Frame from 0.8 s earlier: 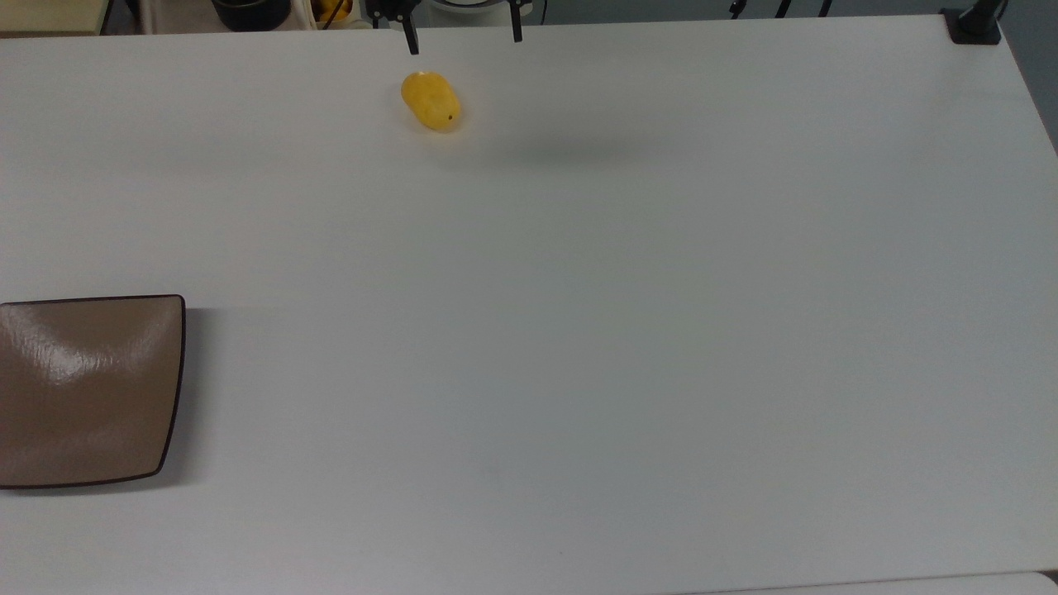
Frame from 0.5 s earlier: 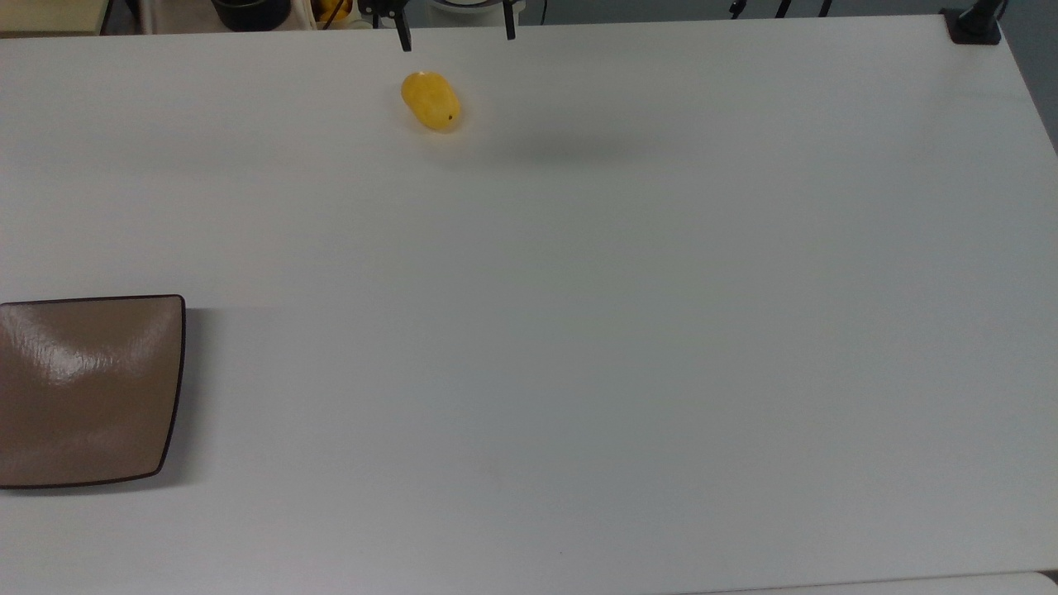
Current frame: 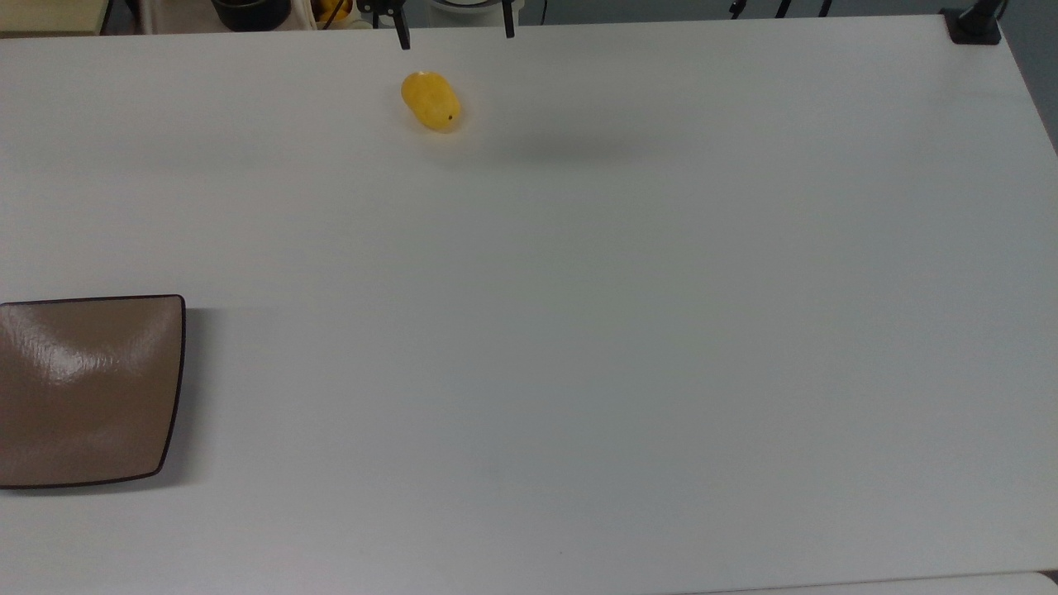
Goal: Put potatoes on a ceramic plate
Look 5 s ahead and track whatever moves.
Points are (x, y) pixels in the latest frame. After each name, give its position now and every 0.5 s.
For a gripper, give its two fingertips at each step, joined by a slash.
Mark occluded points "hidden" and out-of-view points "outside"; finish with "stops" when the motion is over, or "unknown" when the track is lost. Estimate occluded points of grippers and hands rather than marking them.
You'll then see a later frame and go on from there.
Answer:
yellow potato: (431, 101) (431, 101) (431, 101) (431, 101) (431, 101) (431, 101) (431, 101) (428, 102) (409, 103) (346, 86) (245, 110)
gripper: (410, 45)/(504, 35) (410, 31)/(503, 12) outside (390, 13)/outside (398, 61)/(464, 36) (401, 91)/(462, 68) (397, 112)/(453, 88) (407, 116)/(444, 100) (389, 122)/(428, 108) (322, 103)/(371, 94) (227, 121)/(285, 118)

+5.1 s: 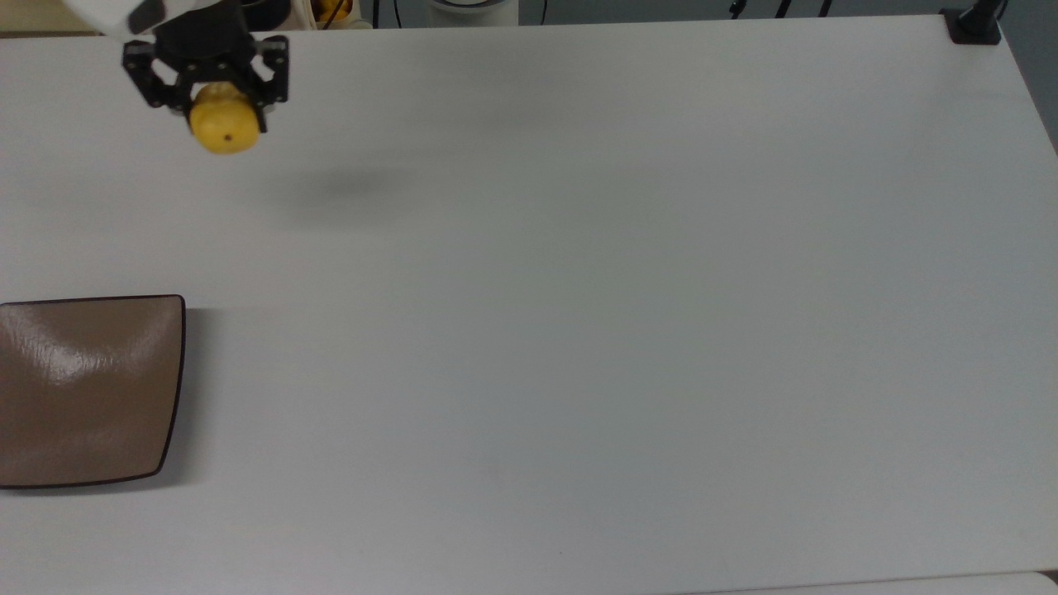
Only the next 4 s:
yellow potato: (223, 117) (119, 218) (80, 312) (71, 357) (70, 383) (81, 387) (72, 379) stops
gripper: (202, 130)/(262, 128) (98, 228)/(160, 235) (60, 314)/(117, 326) (52, 364)/(107, 379) (43, 367)/(112, 386) (29, 360)/(112, 383) (7, 264)/(101, 286) (154, 82)/(249, 85) outside

